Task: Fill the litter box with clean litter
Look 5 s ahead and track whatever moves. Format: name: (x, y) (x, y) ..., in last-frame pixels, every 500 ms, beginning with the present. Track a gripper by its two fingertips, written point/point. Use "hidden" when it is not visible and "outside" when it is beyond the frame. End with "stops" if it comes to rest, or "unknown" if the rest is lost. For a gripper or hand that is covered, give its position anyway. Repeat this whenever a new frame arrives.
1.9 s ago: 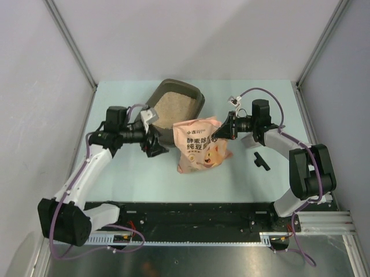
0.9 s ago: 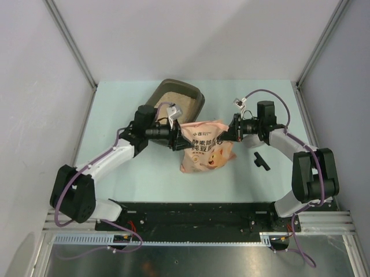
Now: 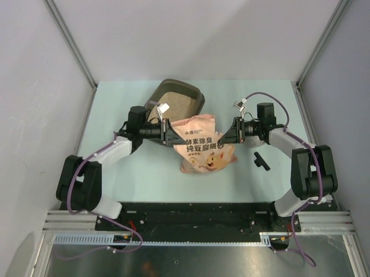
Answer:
pink cat litter bag: (204, 144) (204, 144) (205, 144) (206, 144) (208, 145) (208, 147) (209, 147) (209, 149) (211, 152) (212, 153) (208, 154)
robot's left gripper: (185, 142)/(185, 142) (186, 141)/(186, 141) (187, 141)/(187, 141) (186, 142)/(186, 142) (185, 139)/(185, 139) (171, 111)/(178, 115) (207, 127)/(209, 146) (206, 137)/(206, 151) (207, 147)/(207, 148) (202, 148)/(202, 148) (202, 149)/(202, 149)
robot's right gripper: (218, 142)/(218, 142) (212, 140)/(213, 139) (214, 140)/(214, 140) (215, 136)/(215, 136) (215, 138)/(215, 138) (216, 137)/(216, 137) (216, 136)/(216, 136) (217, 137)/(217, 137) (219, 140)/(219, 140) (239, 119)/(240, 122) (219, 139)/(220, 129)

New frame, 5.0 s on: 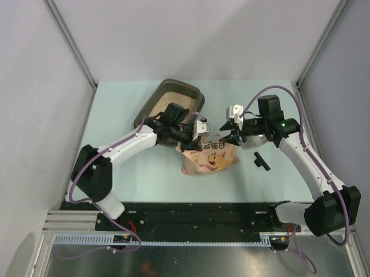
robot's left gripper: (202, 150)/(202, 150) (202, 150)/(202, 150) (201, 150)/(201, 150) (201, 150)/(201, 150) (193, 150)/(193, 150) (187, 147)/(187, 147) (202, 126)/(201, 142) (212, 148)/(212, 149) (217, 147)/(217, 147) (212, 145)/(212, 149) (224, 147)/(222, 154)
robot's right gripper: (219, 140)/(219, 131) (216, 150)/(213, 141) (215, 152)/(213, 143) (214, 147)/(213, 146) (217, 148)/(217, 147) (216, 146)/(216, 146) (214, 146)/(214, 146) (214, 146)/(214, 146) (226, 147)/(226, 147) (233, 148)/(233, 148) (232, 146)/(232, 146)

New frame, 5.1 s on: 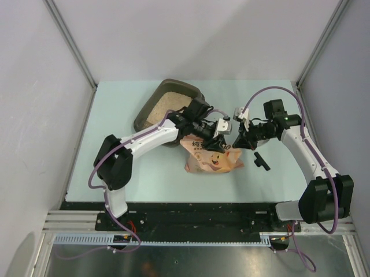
black bag clip: (261, 161) (261, 161) (261, 161) (261, 161) (260, 161) (263, 158) (257, 159) (243, 163) (239, 157) (239, 151) (238, 149)
robot's left gripper: (227, 147)/(225, 153) (229, 148)/(229, 148) (229, 148)/(229, 148) (229, 147)/(229, 147) (228, 147)/(228, 147) (228, 147)/(228, 147) (228, 147)/(228, 147) (227, 144)/(227, 144) (226, 146)/(226, 146) (228, 146)/(227, 150) (228, 144)/(227, 152)
robot's right gripper: (233, 146)/(233, 146) (256, 139)/(258, 136) (261, 170)/(264, 164) (257, 166)/(261, 160) (257, 163)/(260, 159) (264, 160)/(264, 160) (265, 155)/(265, 155) (244, 166)/(244, 166) (243, 153)/(243, 153) (243, 150)/(243, 150) (240, 146)/(240, 146)

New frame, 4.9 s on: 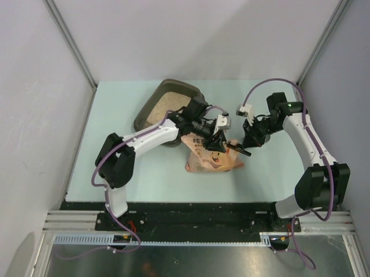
black bag clip: (239, 149) (238, 149) (238, 148) (238, 147) (238, 147) (238, 147) (244, 143) (243, 143) (243, 142) (242, 143) (236, 144)
robot's left gripper: (227, 145)/(226, 152) (228, 148)/(228, 150) (228, 149)/(228, 149) (228, 148)/(228, 148) (229, 148)/(229, 148) (229, 148)/(229, 148) (226, 142)/(226, 147) (225, 144)/(225, 144) (226, 145)/(226, 145) (225, 143)/(225, 146) (207, 141)/(207, 143)
robot's right gripper: (242, 146)/(242, 146) (239, 146)/(239, 146) (247, 139)/(251, 131) (239, 149)/(241, 138) (237, 148)/(239, 139) (237, 146)/(238, 144) (245, 140)/(245, 140) (245, 140)/(245, 140) (244, 138)/(244, 138) (242, 140)/(242, 140) (238, 141)/(238, 141)

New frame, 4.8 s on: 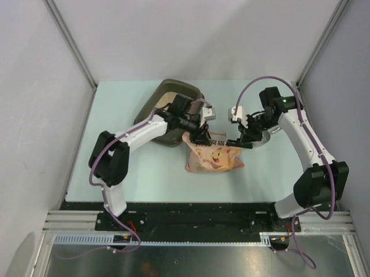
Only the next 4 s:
black bag clip: (239, 144) (231, 144) (227, 144) (224, 144) (224, 144) (223, 143) stops
robot's left gripper: (211, 140)/(212, 145) (207, 143)/(207, 143) (204, 142)/(205, 144) (203, 143)/(203, 143) (203, 143)/(203, 143) (203, 143)/(203, 143) (200, 138)/(201, 144) (172, 100)/(182, 115) (141, 93)/(158, 103)
robot's right gripper: (240, 141)/(240, 141) (231, 142)/(231, 142) (227, 142)/(227, 142) (224, 142)/(224, 142) (223, 142)/(223, 142) (223, 142)/(223, 142) (225, 141)/(227, 131) (238, 117)/(253, 108) (262, 103)/(283, 103)

